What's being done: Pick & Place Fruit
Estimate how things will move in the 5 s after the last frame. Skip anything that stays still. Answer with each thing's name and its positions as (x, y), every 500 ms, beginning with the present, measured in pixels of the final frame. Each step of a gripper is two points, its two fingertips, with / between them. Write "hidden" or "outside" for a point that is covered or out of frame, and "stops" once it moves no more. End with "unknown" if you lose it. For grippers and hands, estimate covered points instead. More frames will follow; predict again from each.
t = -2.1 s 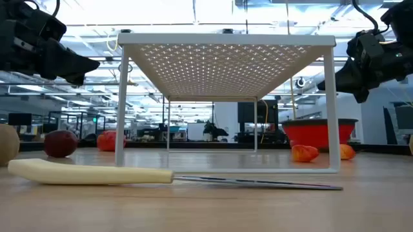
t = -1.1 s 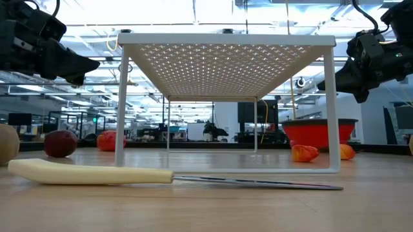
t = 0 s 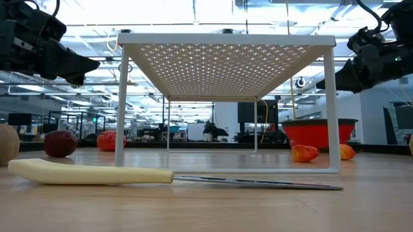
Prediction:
red colander with grey rim: (319, 133) (319, 133) (319, 133) (319, 133) (319, 133) (319, 133) (319, 133) (322, 131) (329, 128) (325, 130) (320, 133)
robot's right gripper: (317, 87)/(317, 87) (316, 85)/(316, 85) (313, 49)/(313, 49) (314, 35)/(314, 35) (316, 49)/(316, 49) (344, 82)/(344, 82) (341, 90)/(346, 90) (342, 104)/(358, 104) (343, 126)/(360, 126) (339, 123)/(355, 125) (338, 115)/(354, 116)

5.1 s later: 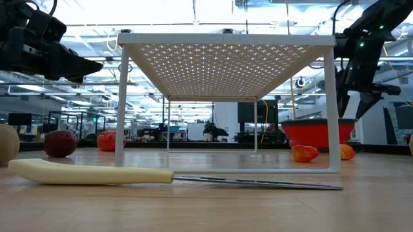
red colander with grey rim: (319, 133) (317, 133) (312, 133) (299, 96) (284, 39) (283, 8) (274, 2) (261, 3) (241, 4) (225, 7) (218, 19)
robot's left gripper: (103, 66)/(102, 66) (103, 66)/(102, 66) (103, 66)/(102, 66) (103, 44)/(103, 43) (102, 33)/(101, 31) stops
robot's right gripper: (339, 118)/(354, 119) (338, 130)/(352, 130) (342, 130)/(344, 130) (320, 98)/(321, 98) (302, 39)/(302, 40) (298, 1)/(298, 2) outside (273, 19)/(273, 20) (257, 22)/(257, 23) (248, 17)/(249, 18) (246, 39)/(247, 39)

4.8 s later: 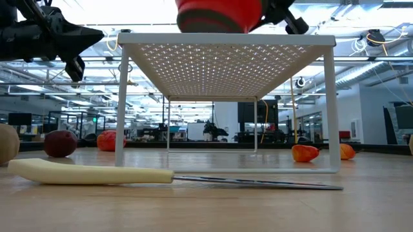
red colander with grey rim: (220, 10) (216, 30) (215, 39) (214, 42) stops
robot's right gripper: (249, 29)/(250, 30) (246, 52)/(247, 52) (247, 58)/(248, 59) (243, 61)/(244, 62) (242, 60)/(245, 62) (242, 60)/(245, 62) (238, 57)/(241, 60) (238, 58)/(242, 61) (235, 55)/(245, 64) (234, 44)/(245, 55) (249, 21)/(257, 32)

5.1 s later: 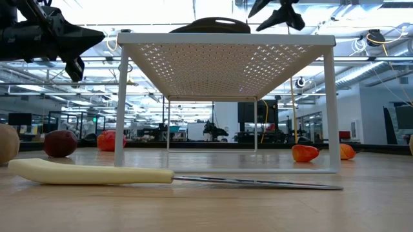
robot's left gripper: (104, 35)/(103, 34) (104, 36)/(103, 34) (108, 44)/(107, 42) (123, 61)/(123, 59) (130, 67)/(131, 66) (121, 76)/(121, 75) (119, 94)/(119, 94) (120, 97)/(119, 97) (134, 89)/(134, 89) (135, 88)/(135, 89) (137, 103)/(135, 107)
robot's right gripper: (251, 16)/(259, 28) (263, 19)/(267, 30) (270, 35)/(273, 43) (291, 32)/(291, 33) (304, 17)/(304, 18) (316, 20)/(316, 20) (319, 31)/(319, 31) (319, 31)/(319, 31) (319, 31)/(319, 31) (320, 35)/(320, 35) (320, 35)/(320, 35)

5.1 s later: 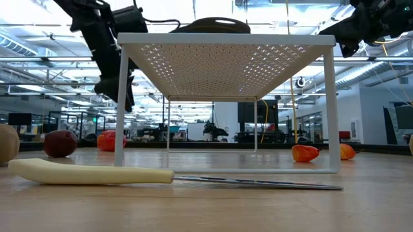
robot's left gripper: (136, 105)/(134, 111) (131, 108)/(120, 116) (125, 115)/(114, 120) (129, 111)/(121, 118) (133, 109)/(131, 114) (134, 109)/(131, 115) (137, 107)/(122, 118) (131, 114)/(113, 121) (124, 125)/(102, 130) (124, 128)/(103, 133) (120, 147)/(99, 150)

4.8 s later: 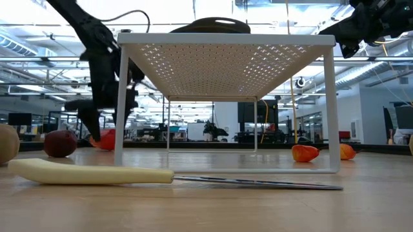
red-orange mango: (105, 140) (99, 140) (99, 140) (97, 135) (95, 130) (110, 92) (126, 53) (141, 15) (158, 4) (174, 2) (186, 8)
robot's left gripper: (122, 138)/(99, 141) (119, 147)/(99, 151) (118, 147)/(99, 151) (113, 146)/(99, 150) (103, 135)/(93, 140) (105, 103)/(106, 108) (121, 67)/(129, 62) (148, 19)/(150, 4) outside outside (200, 7)/outside

